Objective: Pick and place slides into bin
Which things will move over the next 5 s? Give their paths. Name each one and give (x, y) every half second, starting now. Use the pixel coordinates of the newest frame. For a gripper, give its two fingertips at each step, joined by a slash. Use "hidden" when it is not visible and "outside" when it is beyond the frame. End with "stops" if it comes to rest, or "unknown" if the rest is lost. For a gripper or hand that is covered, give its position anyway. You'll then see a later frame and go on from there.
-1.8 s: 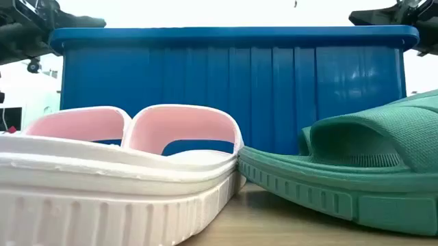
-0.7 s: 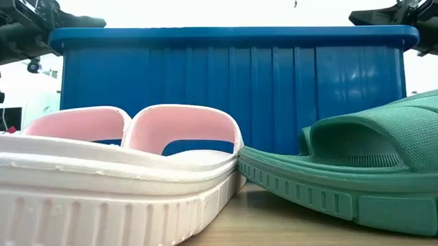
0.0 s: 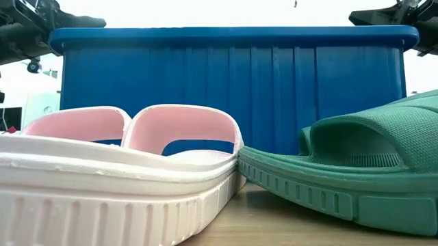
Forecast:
left gripper: (105, 24)/(103, 20) (105, 24)/(103, 20) (105, 24)/(103, 20) (105, 24)/(103, 20) (105, 23)/(103, 20) outside outside outside (106, 1)/(101, 0) outside outside

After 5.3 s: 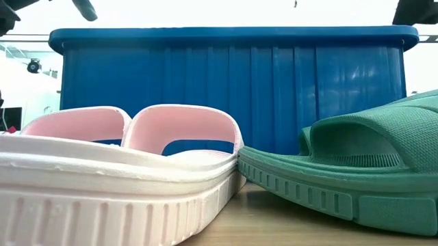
left gripper: outside outside outside outside outside (131, 1)/(127, 0) (140, 12)/(143, 0) stops

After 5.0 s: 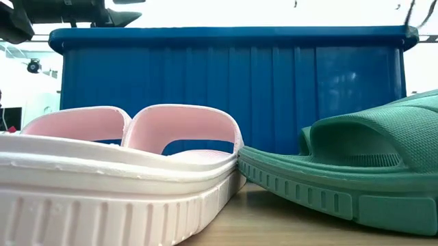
black slide: hidden hidden (433, 1) hidden (315, 3) (282, 1) hidden hidden hidden hidden hidden
left gripper: (142, 14)/(145, 0) (142, 13)/(146, 0) (148, 12)/(147, 1) (156, 15)/(155, 3) (163, 2)/(157, 0) outside outside outside outside outside outside

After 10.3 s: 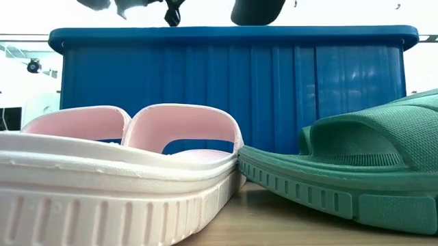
right gripper: outside outside (268, 58)/(276, 60) (268, 61)/(276, 64) (267, 71)/(275, 74) (268, 83)/(276, 86) (275, 89)/(283, 92) (282, 92)/(290, 95) (285, 94)/(294, 97) (286, 95)/(298, 98) (286, 96)/(302, 99)

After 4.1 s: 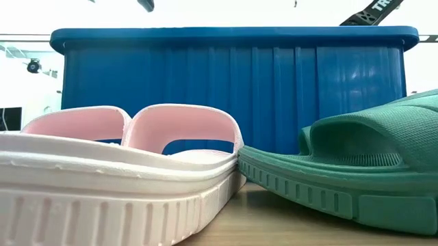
right gripper: (286, 94)/(294, 97) (286, 95)/(298, 98) (286, 96)/(302, 100) (286, 97)/(307, 101) (274, 88)/(298, 92) (265, 72)/(290, 76) (270, 48)/(294, 51) outside outside outside outside

